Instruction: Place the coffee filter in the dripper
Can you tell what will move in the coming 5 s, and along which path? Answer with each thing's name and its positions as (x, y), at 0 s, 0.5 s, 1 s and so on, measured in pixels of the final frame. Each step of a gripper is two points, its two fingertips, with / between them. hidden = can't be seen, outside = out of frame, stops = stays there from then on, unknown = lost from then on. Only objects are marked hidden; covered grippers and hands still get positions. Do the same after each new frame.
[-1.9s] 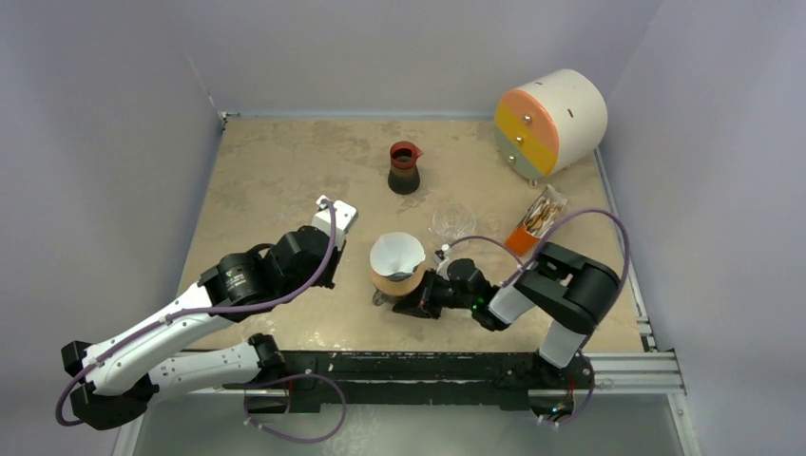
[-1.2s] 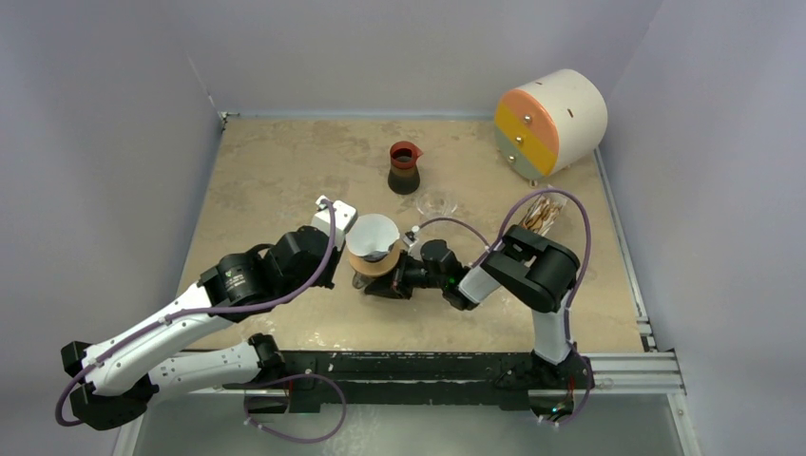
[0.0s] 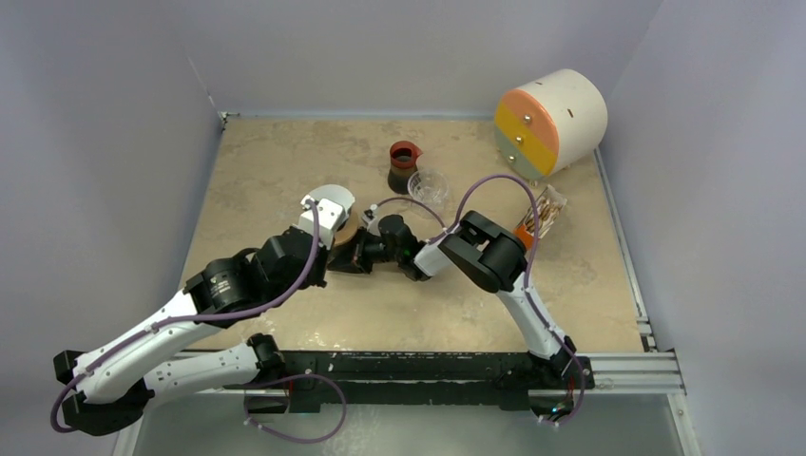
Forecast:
robot's left gripper: (328, 251)/(329, 252) (325, 250)/(327, 250) (325, 249)/(327, 250) (324, 248)/(325, 249) (322, 247)/(324, 248) (312, 242)/(320, 244) (293, 235)/(320, 243) (286, 234)/(320, 242) stops
robot's right gripper: (329, 266)/(329, 266) (336, 273)/(336, 273) (356, 285)/(356, 285) (377, 261)/(379, 261) (389, 205)/(404, 202) (386, 164)/(403, 159) (384, 158)/(399, 152) (388, 158)/(401, 153) (387, 162)/(396, 159) (391, 159)/(391, 159) (389, 156)/(389, 156)

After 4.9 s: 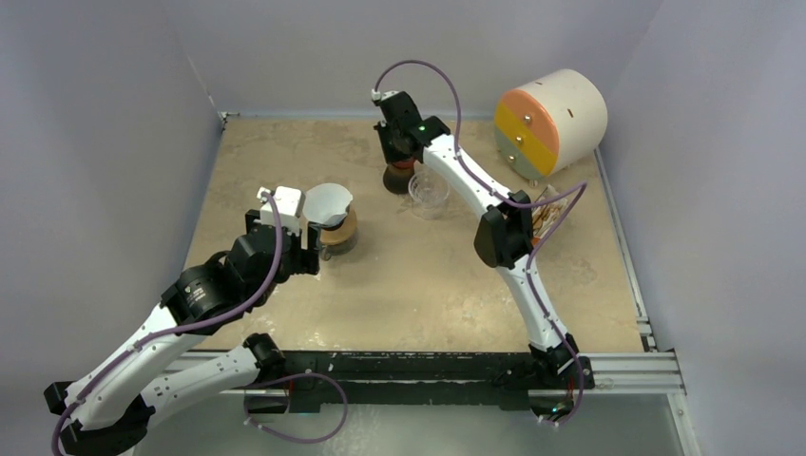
dark carafe with red rim: (401, 168) (399, 131) (414, 158) (421, 191) (422, 230) (423, 269) (416, 288) (415, 293) stops
robot's right gripper: (390, 156)/(390, 156) (393, 118)/(393, 118) (415, 133)/(415, 133) (412, 195)/(412, 195) (427, 255)/(427, 255) (421, 275)/(421, 275) (404, 285)/(404, 285) (403, 289)/(403, 289) (404, 292)/(405, 291) (403, 287)/(414, 279) (433, 253)/(450, 245)

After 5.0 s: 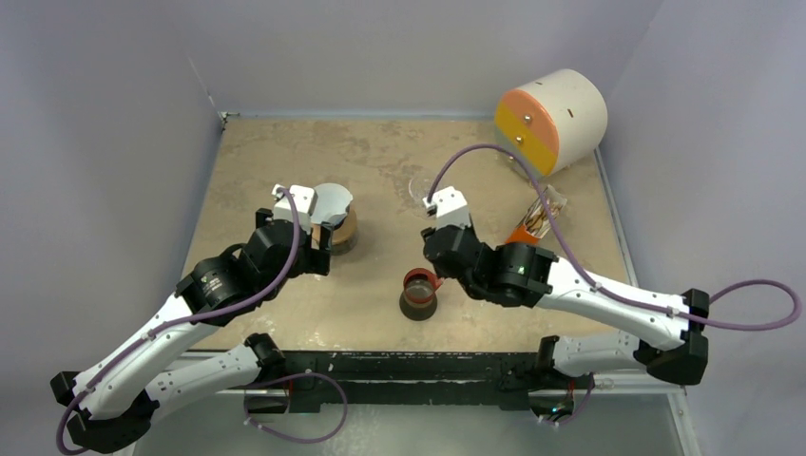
robot's right gripper: (438, 249)/(456, 241) (500, 215)/(519, 214) (526, 216)/(541, 219) (535, 209)/(547, 214) (534, 209)/(543, 213) (536, 212)/(542, 215) (539, 214)/(539, 214) (539, 210)/(539, 210) (542, 204)/(542, 204) (546, 202)/(546, 202) (548, 195)/(548, 195)

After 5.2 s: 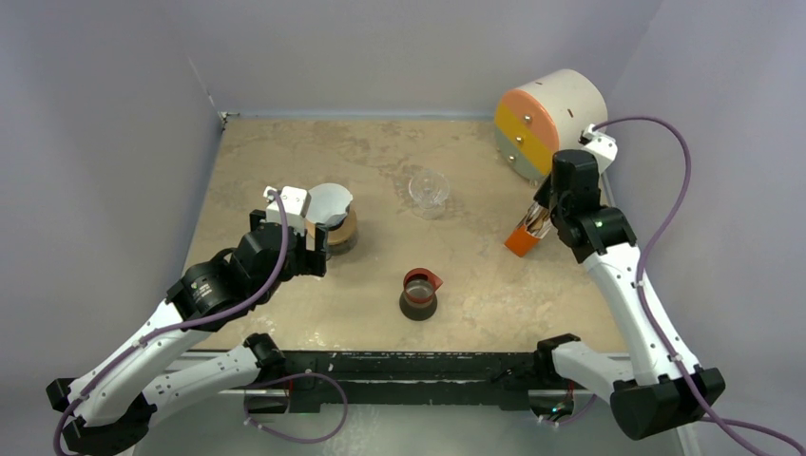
brown paper coffee filter: (538, 208) (531, 195) (495, 187) (440, 217) (421, 229) (414, 232) (408, 230) (404, 229) (402, 237) (402, 256) (402, 288)
robot's left gripper: (286, 236)/(326, 245) (287, 236)/(327, 246) (291, 237)/(333, 248) (312, 242)/(351, 253) (358, 262)/(382, 271) (394, 252)/(402, 265) (407, 245)/(405, 256) (405, 251)/(404, 253) (401, 255)/(401, 256) (394, 275)/(394, 276) (385, 304)/(385, 305)
robot's right gripper: (551, 185)/(551, 185) (538, 173)/(538, 173) (504, 176)/(504, 176) (456, 217)/(456, 217) (447, 234)/(447, 234) (453, 239)/(453, 239) (448, 239)/(448, 239) (447, 238)/(447, 238) (451, 246)/(451, 244) (464, 253)/(467, 230) (440, 250)/(441, 231)

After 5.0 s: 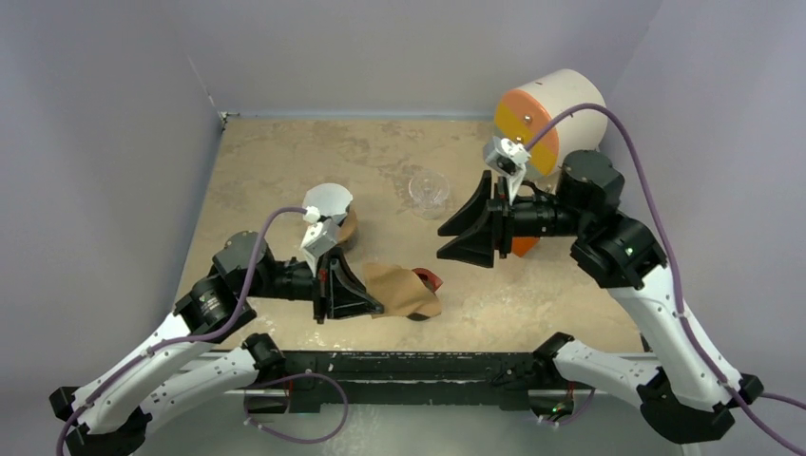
brown paper coffee filter: (402, 290) (396, 309) (395, 314) (393, 315) (391, 312) (389, 309) (381, 275) (373, 240) (367, 226) (361, 213) (355, 205)
robot's left gripper: (385, 305)/(385, 307) (378, 323)/(377, 324) (376, 328)/(376, 329) (374, 330)/(374, 331) (374, 328)/(374, 329) (371, 324)/(371, 325) (363, 282)/(363, 284) (357, 243)/(358, 244) (353, 222)/(354, 224) (339, 201)/(340, 202) (335, 198)/(336, 199)
robot's right gripper: (438, 250)/(439, 231) (415, 265)/(412, 249) (396, 287)/(394, 276) (391, 290)/(391, 284) (398, 290)/(397, 282) (399, 285)/(399, 277) (407, 251)/(412, 244) (398, 237)/(419, 223) (374, 226)/(394, 231) (376, 212)/(391, 224) (365, 206)/(377, 222)

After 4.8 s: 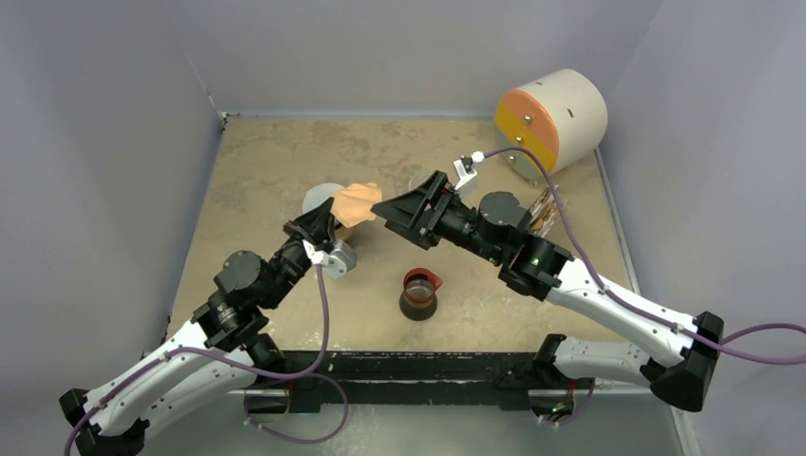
brown paper coffee filter: (356, 204) (353, 206) (353, 209) (357, 213) (385, 229) (410, 249) (403, 268) (395, 283) (390, 285) (384, 288) (383, 294)
robot's left gripper: (336, 198)/(337, 199) (333, 200)/(334, 201) (334, 210)/(336, 212) (331, 214)/(346, 235) (333, 223)/(359, 259) (364, 253)/(382, 281) (385, 277)/(391, 301) (392, 293)/(393, 305) (387, 302)/(387, 303) (381, 308)/(381, 310) (380, 317)/(380, 318)
robot's right gripper: (373, 208)/(386, 222) (357, 201)/(365, 214) (359, 200)/(359, 200) (368, 204)/(368, 204) (408, 219)/(408, 219) (418, 247)/(418, 247) (420, 280)/(420, 280) (403, 279)/(403, 279) (402, 279)/(402, 279) (406, 289)/(409, 274) (420, 297)/(421, 277)

